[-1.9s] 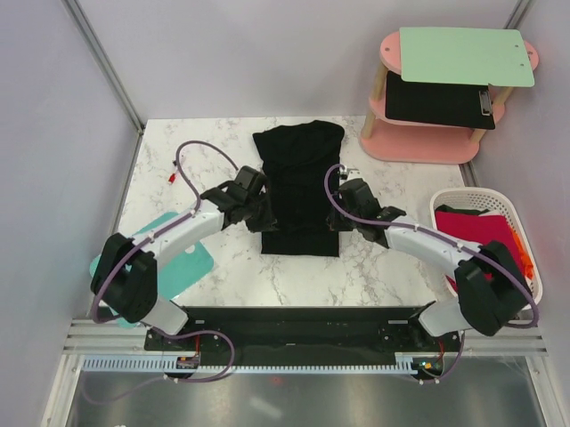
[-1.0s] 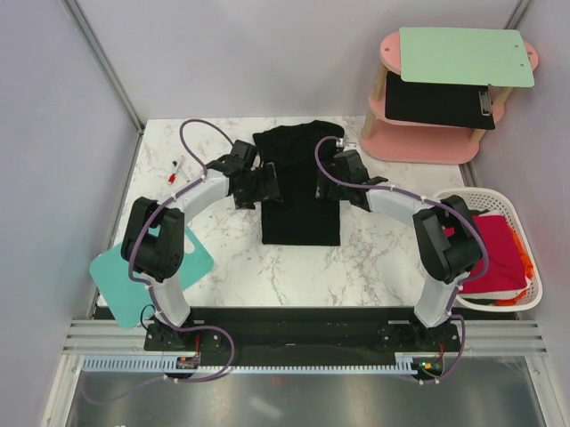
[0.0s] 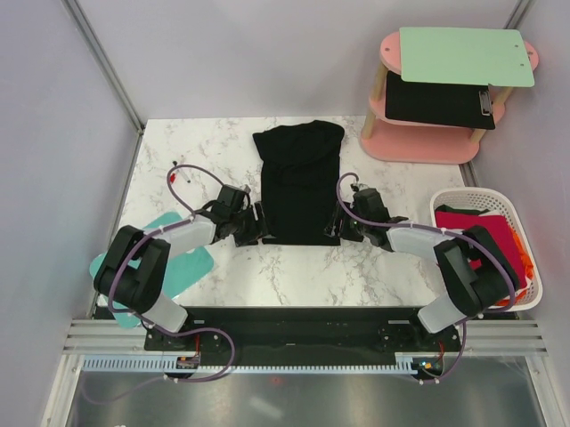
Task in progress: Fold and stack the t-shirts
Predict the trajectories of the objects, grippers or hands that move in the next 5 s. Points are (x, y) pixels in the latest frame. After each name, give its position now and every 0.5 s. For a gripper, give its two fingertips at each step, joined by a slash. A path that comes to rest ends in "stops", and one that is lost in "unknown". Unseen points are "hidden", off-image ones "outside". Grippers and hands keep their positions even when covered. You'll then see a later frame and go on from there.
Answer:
black t-shirt: (300, 181) (303, 188) (298, 217) (299, 204) (299, 194) (300, 187) (301, 180) stops
robot's left gripper: (258, 241)/(276, 235) (273, 244)/(273, 244) (271, 276)/(271, 276) (271, 247)/(271, 247) (268, 200)/(268, 200) (271, 175)/(271, 175) (259, 165)/(282, 155) (257, 197)/(281, 189) (240, 201)/(267, 193) (228, 223)/(228, 223) (211, 254)/(211, 254)
robot's right gripper: (324, 232)/(338, 235) (326, 245)/(327, 245) (331, 278)/(331, 278) (334, 251)/(334, 251) (330, 200)/(330, 200) (328, 177)/(328, 177) (318, 156)/(342, 158) (330, 150)/(330, 150) (317, 155)/(317, 155) (330, 146)/(330, 146) (336, 189)/(336, 189)

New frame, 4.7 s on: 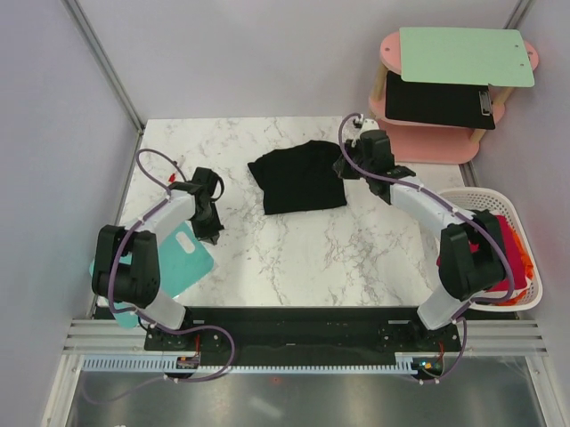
black t-shirt: (301, 178) (301, 178) (301, 178) (301, 178) (301, 178) (301, 178) (301, 178) (301, 178) (301, 178) (310, 177) (336, 178)
teal folding board: (151, 268) (151, 268) (151, 268) (151, 268) (149, 267) (149, 265) (149, 257) stops
robot's left gripper: (215, 242)/(215, 242) (211, 259)/(211, 259) (222, 269)/(222, 269) (208, 279)/(208, 279) (192, 284)/(192, 284) (189, 276)/(189, 276) (206, 257)/(206, 257) (200, 215)/(227, 203) (205, 222)/(231, 210) (208, 232)/(234, 221) (213, 235)/(238, 224)
robot's right gripper: (335, 166)/(335, 166) (335, 190)/(335, 190) (332, 193)/(332, 193) (332, 193)/(332, 193) (334, 192)/(334, 192) (331, 198)/(331, 198) (321, 199)/(321, 199) (275, 184)/(275, 184) (254, 186)/(254, 186) (261, 175)/(261, 175) (300, 168)/(300, 168)

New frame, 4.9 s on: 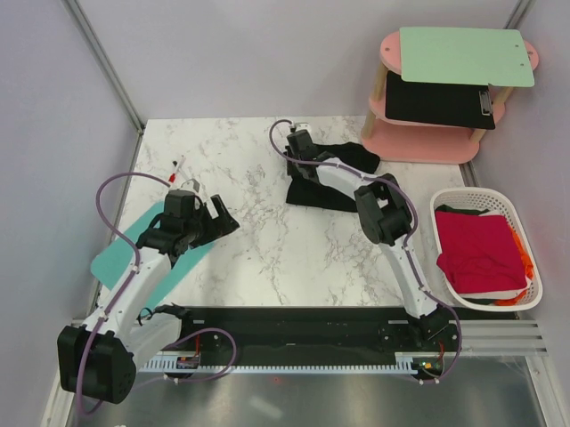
black t-shirt: (330, 176) (355, 184) (377, 189) (391, 192) stops
robot's left gripper: (212, 235)/(237, 224) (215, 236)/(240, 225) (217, 239)/(241, 228) (218, 239)/(242, 229) (220, 238)/(244, 228) (220, 238)/(244, 228) (221, 239)/(245, 229) (221, 242)/(245, 232) (221, 243)/(245, 233) (221, 243)/(245, 233) (229, 242)/(251, 233)
robot's right gripper: (292, 169)/(292, 169) (318, 175)/(318, 175) (345, 181)/(345, 181) (358, 187)/(358, 187) (364, 193)/(370, 194) (338, 200)/(357, 199) (338, 182)/(340, 182) (373, 188)/(373, 188) (365, 201)/(365, 201) (366, 182)/(369, 182) (316, 209)/(342, 205)

